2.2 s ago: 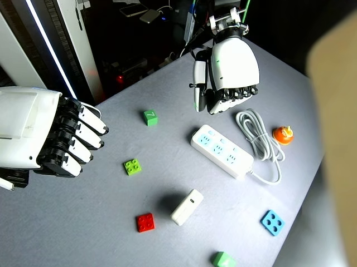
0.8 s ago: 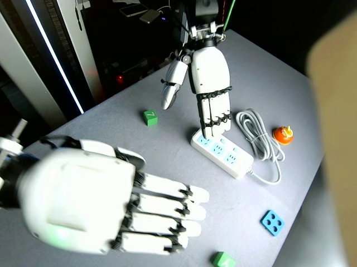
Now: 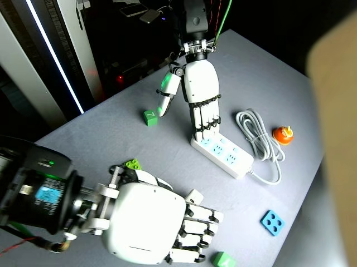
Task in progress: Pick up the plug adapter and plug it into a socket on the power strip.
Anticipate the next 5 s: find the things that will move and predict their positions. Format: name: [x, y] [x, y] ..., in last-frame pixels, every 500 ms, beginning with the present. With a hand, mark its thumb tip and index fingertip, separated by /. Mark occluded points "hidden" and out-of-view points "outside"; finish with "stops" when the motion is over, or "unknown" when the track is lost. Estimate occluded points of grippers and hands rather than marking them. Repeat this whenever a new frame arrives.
white plug adapter: [187, 207] [187, 207] [187, 207] [187, 207] [187, 207] [187, 207] [185, 205] [184, 198] [193, 189] [213, 175] [240, 160]
left robot hand: [174, 192]/[223, 217] [176, 193]/[222, 217] [179, 193]/[222, 216] [180, 194]/[221, 215] [179, 197]/[219, 219] [177, 201]/[217, 220] [175, 200]/[207, 214] [176, 195]/[196, 205] [186, 186]/[206, 197] [204, 173]/[225, 183] [231, 157]/[252, 167]

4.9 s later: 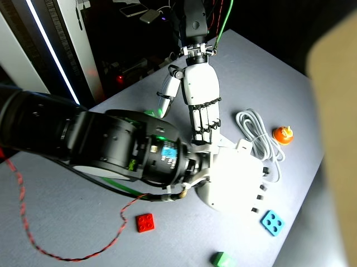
white plug adapter: [237, 161] [241, 154] [240, 153] [239, 156] [242, 160] [244, 158] [260, 139] [259, 139] [257, 139] [252, 144] [247, 150]
left robot hand: [228, 158]/[250, 167] [233, 151]/[254, 160] [231, 149]/[252, 158] [231, 153]/[251, 162] [234, 157]/[255, 166] [236, 154]/[258, 164] [252, 134]/[273, 147] [251, 133]/[271, 149] [248, 134]/[268, 147] [244, 139]/[263, 151] [240, 145]/[259, 158]

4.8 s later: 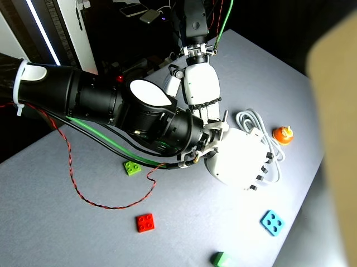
white plug adapter: [245, 147] [248, 153] [243, 152] [242, 153] [241, 153] [240, 154] [240, 154] [240, 154] [239, 155] [238, 156] [237, 157]
left robot hand: [238, 142]/[257, 155] [240, 148]/[260, 161] [236, 147]/[255, 159] [234, 148]/[253, 159] [233, 148]/[252, 160] [232, 149]/[250, 160] [232, 149]/[250, 160] [232, 149]/[250, 160] [231, 150]/[250, 161] [230, 151]/[249, 162] [229, 152]/[248, 163]

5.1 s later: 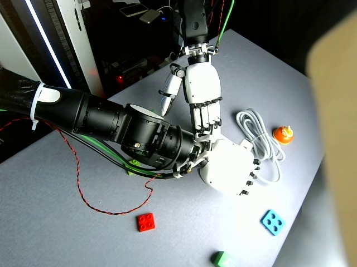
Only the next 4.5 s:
left robot hand: [229, 152]/[248, 164] [228, 152]/[248, 164] [227, 151]/[249, 165] [228, 147]/[257, 168] [235, 138]/[268, 172] [239, 127]/[278, 179] [219, 119]/[264, 181] [206, 116]/[237, 163] [193, 112]/[210, 145] [180, 109]/[184, 127]
right robot hand: [162, 115]/[200, 142] [162, 115]/[200, 142] [162, 115]/[200, 142] [162, 115]/[200, 142] [164, 113]/[203, 140] [175, 110]/[215, 136] [192, 106]/[234, 131] [191, 98]/[225, 117] [191, 91]/[216, 103] [190, 83]/[206, 90]

